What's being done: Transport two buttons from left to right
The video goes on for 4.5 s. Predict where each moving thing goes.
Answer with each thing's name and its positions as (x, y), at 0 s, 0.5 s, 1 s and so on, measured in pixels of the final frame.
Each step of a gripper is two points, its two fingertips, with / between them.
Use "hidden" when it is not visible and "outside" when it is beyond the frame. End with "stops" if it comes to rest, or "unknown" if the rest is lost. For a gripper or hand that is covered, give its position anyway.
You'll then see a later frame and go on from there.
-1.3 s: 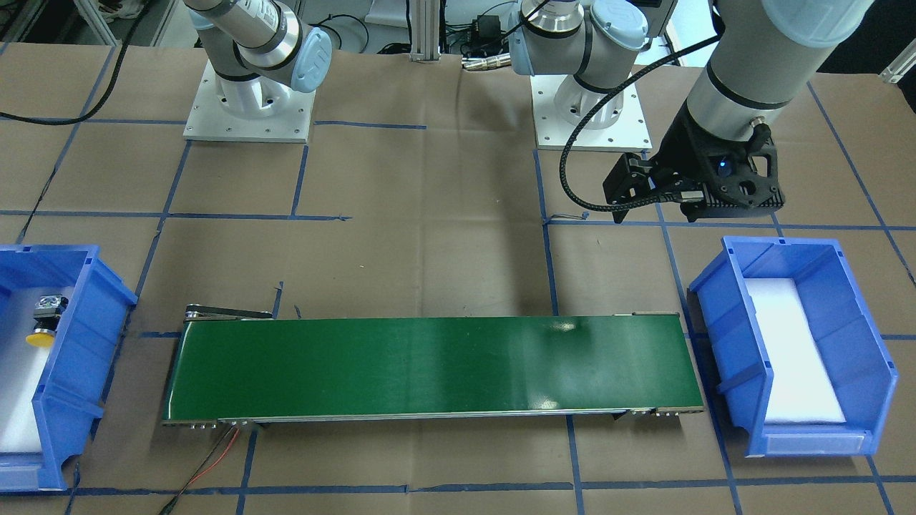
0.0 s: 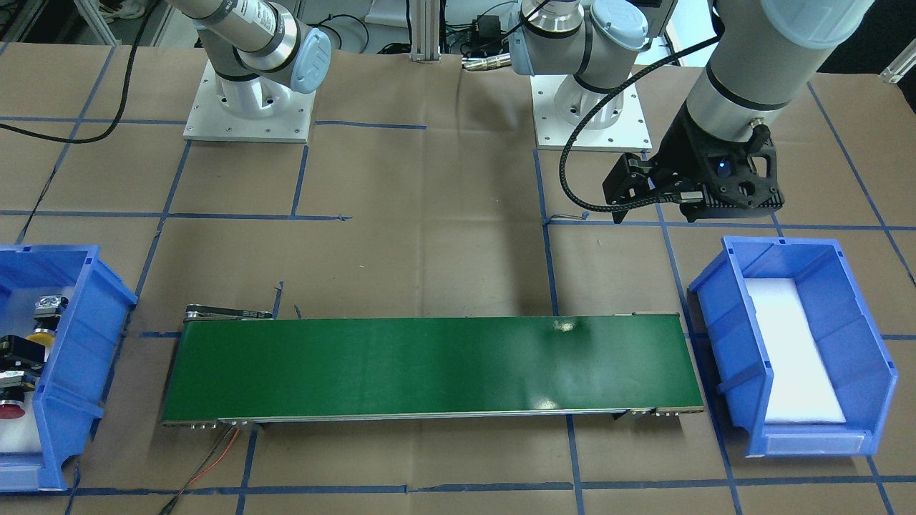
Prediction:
robot's right gripper: (40, 374)/outside (8, 335)/outside (14, 260)/outside (134, 198)/(55, 188) (217, 177)/(146, 165) (258, 176)/(189, 166) (269, 179)/(200, 170) (270, 187)/(201, 179) (269, 199)/(200, 191) (268, 200)/(199, 192)

